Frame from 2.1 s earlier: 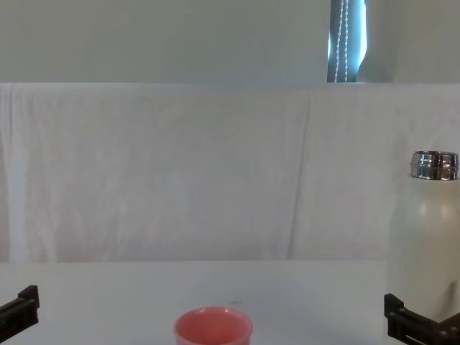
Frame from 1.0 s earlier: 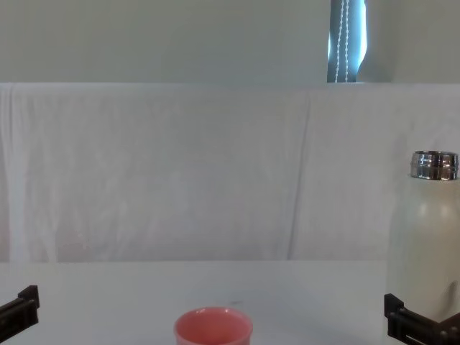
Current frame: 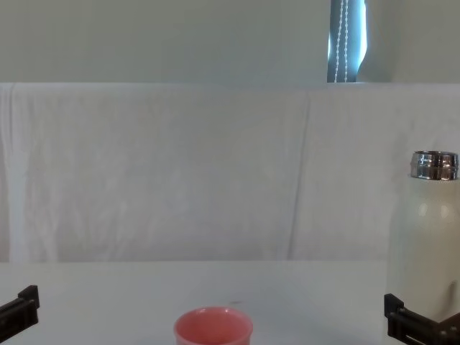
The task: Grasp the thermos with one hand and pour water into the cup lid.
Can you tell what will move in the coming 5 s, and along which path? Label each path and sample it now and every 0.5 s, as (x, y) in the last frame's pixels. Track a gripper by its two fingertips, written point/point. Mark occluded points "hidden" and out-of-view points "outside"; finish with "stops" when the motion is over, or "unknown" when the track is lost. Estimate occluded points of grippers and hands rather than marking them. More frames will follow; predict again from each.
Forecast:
robot's right gripper: (387, 289)/outside (387, 289)/outside (387, 288)/outside (388, 288)/outside (394, 288)/outside (404, 289)/outside (412, 282)/outside (405, 269)/outside (400, 262)/outside (394, 260)/outside (386, 260)/(454, 258)

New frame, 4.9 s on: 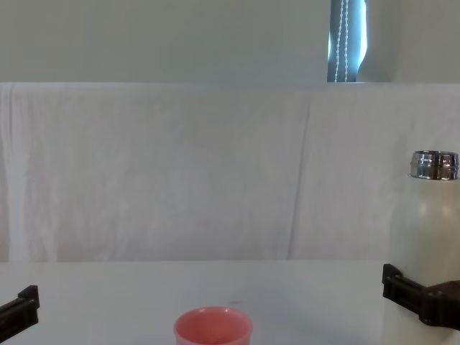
white thermos with steel neck: (425, 265) (425, 265) (425, 265) (420, 258) (413, 250) (399, 233) (379, 210) (358, 199) (340, 202) (327, 217) (318, 233)
robot's right gripper: (387, 260)/(456, 259) (384, 260)/(452, 259) (386, 260)/(451, 258) (386, 260)/(451, 258) (374, 241)/(437, 234) (360, 221)/(422, 211) (342, 207)/(402, 179) (318, 206)/(374, 165) (302, 217)/(355, 167) (295, 242)/(339, 182) (292, 262)/(326, 194)

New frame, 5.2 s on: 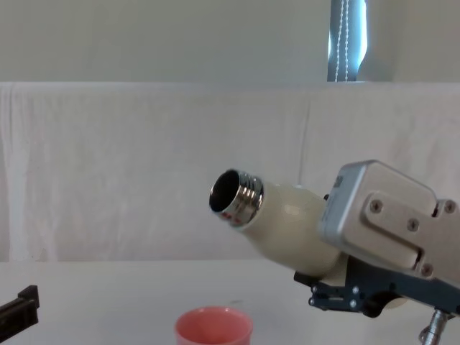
white thermos with steel neck: (315, 240) (314, 250) (313, 260) (314, 264) (319, 266) (323, 267) (326, 268) (327, 264) (328, 259) stops
robot's right gripper: (291, 272)/(320, 202) (288, 292)/(309, 220) (294, 300)/(309, 227) (297, 301)/(306, 228) (305, 305)/(313, 233) (310, 307)/(316, 237) (315, 306)/(318, 235) (316, 298)/(318, 227) (318, 297)/(318, 226) (321, 297)/(320, 228) (322, 297)/(320, 227)

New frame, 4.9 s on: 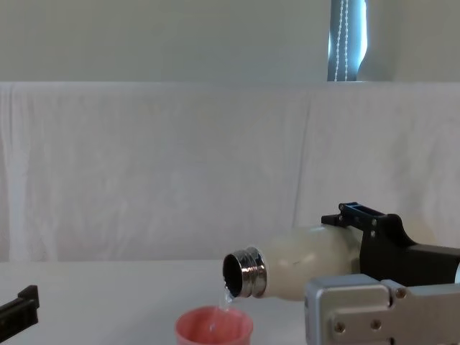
white thermos with steel neck: (331, 259) (333, 256) (333, 254) (332, 254) (329, 258) (329, 257) (334, 247) (339, 236) (347, 227) (359, 219) (372, 211)
robot's right gripper: (322, 297)/(320, 227) (324, 294)/(322, 224) (325, 292)/(323, 223) (324, 291)/(321, 222) (317, 297)/(318, 226) (310, 294)/(317, 222) (308, 280)/(323, 210) (311, 262)/(338, 197) (320, 255)/(356, 196) (332, 235)/(376, 184) (339, 216)/(390, 176)

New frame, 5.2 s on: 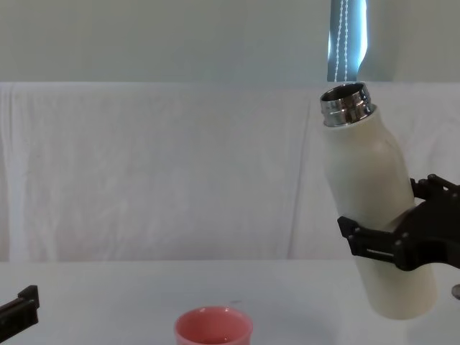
white thermos with steel neck: (377, 208) (391, 220) (405, 235) (421, 246) (425, 251) (425, 256) (425, 260) stops
robot's right gripper: (339, 214)/(392, 179) (352, 221)/(407, 195) (366, 231)/(423, 213) (385, 240)/(444, 231) (394, 245)/(453, 241) (392, 249)/(450, 245) (390, 255)/(447, 251) (390, 256)/(447, 252) (389, 255)/(448, 251) (395, 255)/(455, 252) (399, 257)/outside

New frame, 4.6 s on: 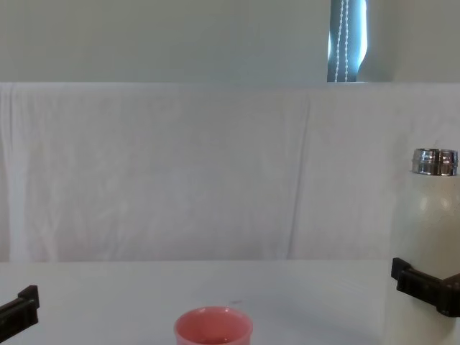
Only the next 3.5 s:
robot's right gripper: (397, 255)/(457, 252) (400, 258)/outside (411, 264)/outside (413, 280)/outside (391, 304)/(458, 294) (373, 319)/(440, 306) stops

